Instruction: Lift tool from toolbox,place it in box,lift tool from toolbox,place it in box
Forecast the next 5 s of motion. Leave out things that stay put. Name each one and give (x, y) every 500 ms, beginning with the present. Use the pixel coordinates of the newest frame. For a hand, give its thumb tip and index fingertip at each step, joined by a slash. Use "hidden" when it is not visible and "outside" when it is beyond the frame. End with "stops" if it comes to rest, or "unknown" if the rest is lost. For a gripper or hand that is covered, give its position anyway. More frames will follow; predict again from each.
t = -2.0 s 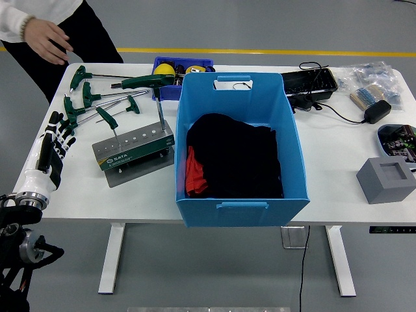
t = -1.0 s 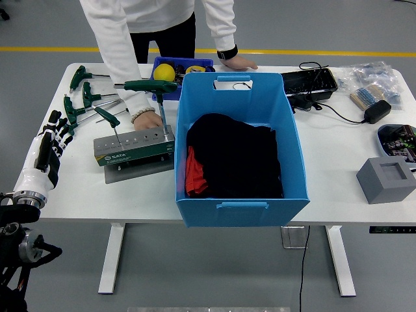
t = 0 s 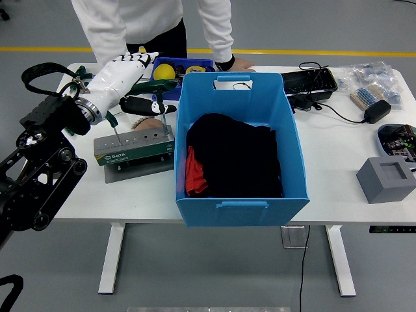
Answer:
large green T-handle hex key: (155, 103) (155, 103) (155, 103) (156, 103) (157, 104) (157, 105) (158, 105) (160, 95) (166, 73) (172, 59) (194, 32)
white and black robot hand: (176, 109)/(159, 53) (180, 111)/(165, 68) (176, 108)/(153, 76) (176, 107)/(150, 81) (178, 104)/(150, 81) (177, 105)/(150, 82) (178, 102)/(151, 80) (180, 84)/(153, 64) (180, 65)/(161, 39) (183, 50)/(169, 21) (201, 23)/(186, 4)
human hand on the right: (233, 72)/(252, 72) (233, 72)/(252, 72) (233, 72)/(252, 72) (233, 72)/(252, 72) (233, 72)/(252, 72) (235, 73)/(254, 73) (233, 72)/(252, 72) (233, 72)/(252, 72) (233, 72)/(252, 72) (233, 72)/(252, 72) (243, 59)/(254, 59)

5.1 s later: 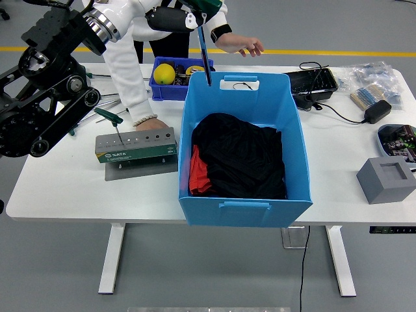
large green T-handle hex key: (198, 26) (245, 114) (240, 145) (238, 144) (249, 150) (244, 155) stops
white and black robot hand: (204, 18)/(190, 0) (255, 111)/(251, 81) (248, 144)/(246, 116) (243, 146)/(240, 116) (278, 119)/(280, 87) (264, 93)/(265, 53) (209, 95)/(204, 60) (160, 136)/(156, 110) (134, 146)/(129, 123) (130, 146)/(123, 125) (129, 147)/(120, 128)
human hand on the left: (170, 129)/(161, 140) (170, 129)/(161, 140) (170, 129)/(161, 140) (170, 129)/(161, 140) (170, 129)/(161, 139) (169, 128)/(161, 137) (162, 128)/(155, 134) (136, 129)/(129, 137) (142, 131)/(133, 138) stops
human hand on the right: (245, 57)/(255, 57) (220, 74)/(233, 83) (220, 79)/(227, 88) (220, 79)/(227, 88) (220, 79)/(227, 88) (220, 79)/(227, 88) (225, 77)/(232, 84) (243, 70)/(254, 70) (234, 71)/(252, 70) stops

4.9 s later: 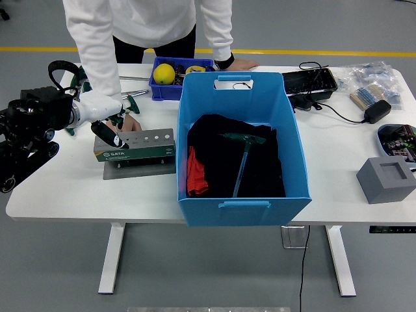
small green T-handle hex key: (114, 127) (114, 128) (115, 129) (115, 129) (120, 123) (125, 103) (133, 84) (188, 88) (225, 135) (233, 139) (211, 192)
white and black robot hand: (129, 147)/(120, 127) (128, 148)/(118, 131) (130, 148)/(117, 132) (131, 147)/(116, 132) (133, 137)/(117, 121) (142, 111)/(118, 96) (153, 90)/(124, 76) (207, 92)/(176, 79) (237, 155)/(223, 132) (233, 169)/(232, 136) (228, 161)/(229, 125)
human hand on the left: (142, 131)/(133, 138) (142, 131)/(133, 138) (140, 132)/(132, 138) (137, 133)/(128, 138) (140, 132)/(133, 138) (142, 130)/(135, 138) (52, 52)/(36, 60) outside outside outside outside
human hand on the right: (233, 71)/(251, 70) (233, 71)/(251, 70) (233, 71)/(251, 70) (233, 71)/(251, 70) (235, 67)/(250, 67) (234, 48)/(242, 50) (218, 34)/(223, 45) (136, 34)/(141, 38) outside outside outside

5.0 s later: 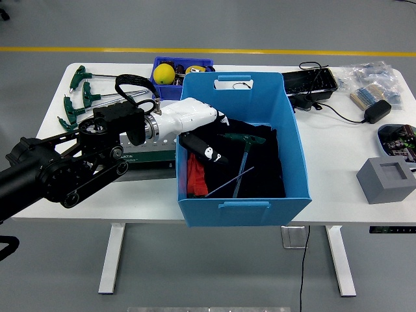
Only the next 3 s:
white and black robot hand: (228, 161)/(229, 125) (218, 97)/(214, 70) (147, 77)/(141, 75) (101, 88)/(92, 92) (82, 114)/(84, 116) (62, 113)/(76, 111) (63, 103)/(81, 100)

